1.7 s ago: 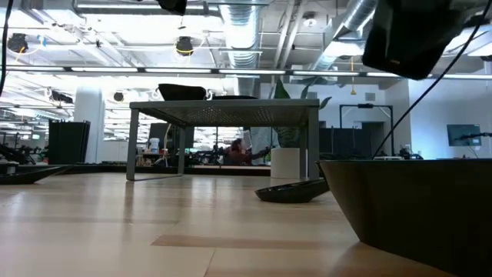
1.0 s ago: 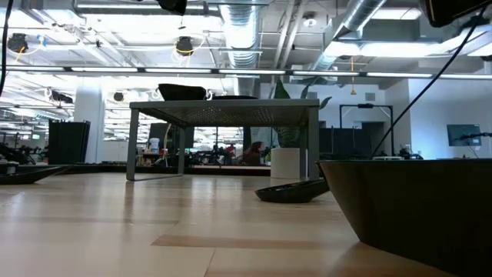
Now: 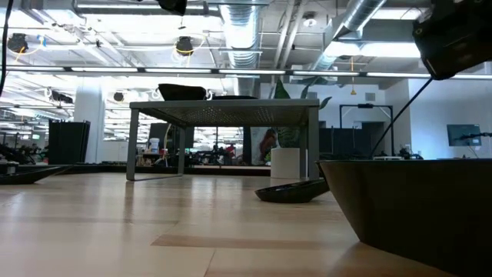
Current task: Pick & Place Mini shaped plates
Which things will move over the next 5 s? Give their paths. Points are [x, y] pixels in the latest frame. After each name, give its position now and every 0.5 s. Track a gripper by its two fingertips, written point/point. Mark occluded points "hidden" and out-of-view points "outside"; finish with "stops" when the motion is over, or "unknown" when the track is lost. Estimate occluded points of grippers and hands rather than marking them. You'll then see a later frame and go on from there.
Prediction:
black angular mini bowl: [430, 217] [430, 217] [430, 217] [430, 217] [430, 217] [430, 217] [430, 217] [423, 218] [418, 219] stops
black mini bowl: hidden hidden hidden hidden hidden hidden hidden [446, 142] [400, 126] [323, 100] [277, 86]
robot's left gripper: outside outside outside outside outside outside outside outside outside [258, 34]/[250, 25] outside
robot's right gripper: outside outside outside outside outside outside outside outside [339, 114]/[339, 114] [301, 96]/[301, 96] [260, 43]/[260, 43]

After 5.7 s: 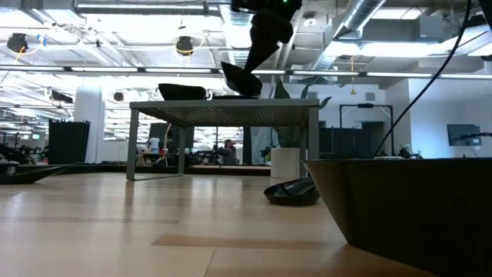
black teardrop mini plate: [294, 192] [294, 192] [294, 192] [294, 192] [294, 192] [292, 191] [289, 190] [283, 190] [276, 180] [278, 155] [291, 59]
robot's right gripper: [245, 71]/[245, 71] [247, 74]/[247, 74] [252, 69]/[252, 69] [314, 14]/[302, 23] [339, 84]/[323, 89] [336, 155]/[317, 151] [330, 178]/[311, 172] [312, 215]/[294, 204] [293, 208]/[281, 200] [270, 165]/[269, 165] [296, 65]/[295, 65]

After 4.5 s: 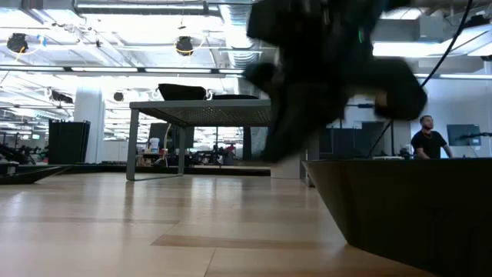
black teardrop mini plate: [278, 155] [291, 59] [291, 96] hidden hidden hidden hidden hidden hidden hidden hidden
robot's right gripper: [270, 165]/[269, 165] [296, 65]/[295, 65] [294, 97]/[294, 97] [284, 98]/[283, 98] [285, 96]/[279, 93] [322, 24]/[315, 23] outside/[478, 137] outside/[490, 194] outside/[480, 188] [475, 193]/[459, 186] [456, 194]/[455, 194]

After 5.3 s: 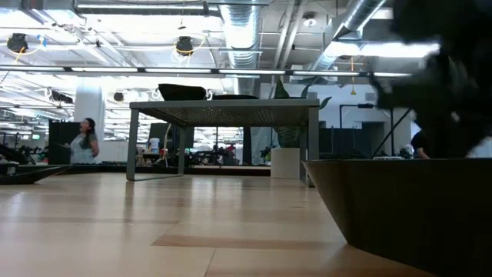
black teardrop mini plate: hidden [304, 52] [283, 75] [280, 92] [282, 96] stops
robot's right gripper: [441, 181]/[441, 181] [314, 60]/[314, 60] [288, 78]/[287, 78] [285, 94]/[285, 94] [286, 96]/[282, 93] [282, 57]/[277, 54] [445, 3]/[430, 13] outside outside outside outside

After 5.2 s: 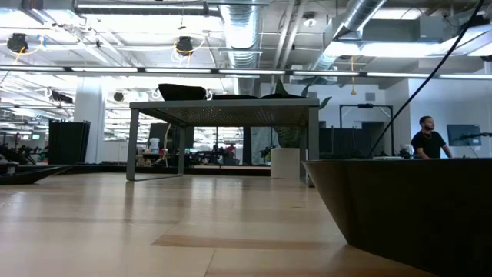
black teardrop mini plate: hidden hidden [367, 76] [295, 78] [283, 89] [279, 96] stops
robot's left gripper: outside outside outside outside outside outside outside outside outside [81, 137]/[83, 131] [32, 166]/[39, 169]
robot's right gripper: outside outside [361, 76]/[361, 76] [301, 82]/[300, 82] [286, 88]/[285, 88] [283, 90]/[280, 89] [285, 81]/[279, 80] outside [415, 3]/[403, 9] [386, 27]/[379, 31] [388, 28]/[381, 31]

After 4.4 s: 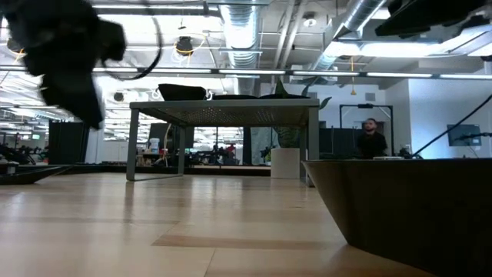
black teardrop mini plate: [25, 175] [25, 175] [25, 175] [80, 108] [192, 34] [280, 46] [286, 81] [288, 83] [288, 84] [281, 84] [270, 84]
robot's left gripper: [103, 127]/[104, 118] [42, 159]/[48, 161] [24, 175]/[29, 178] [54, 159]/[54, 159] outside [283, 50]/[283, 50] [287, 76]/[287, 76] [290, 81]/[290, 81] [291, 81]/[291, 81] [286, 63]/[286, 63] [276, 73]/[276, 73]
robot's right gripper: [386, 27]/[380, 30] [388, 27]/[381, 30] [389, 36]/[381, 40] [387, 46]/[380, 49] [384, 37]/[377, 41] [384, 28]/[376, 32] [385, 32]/[378, 36] stops

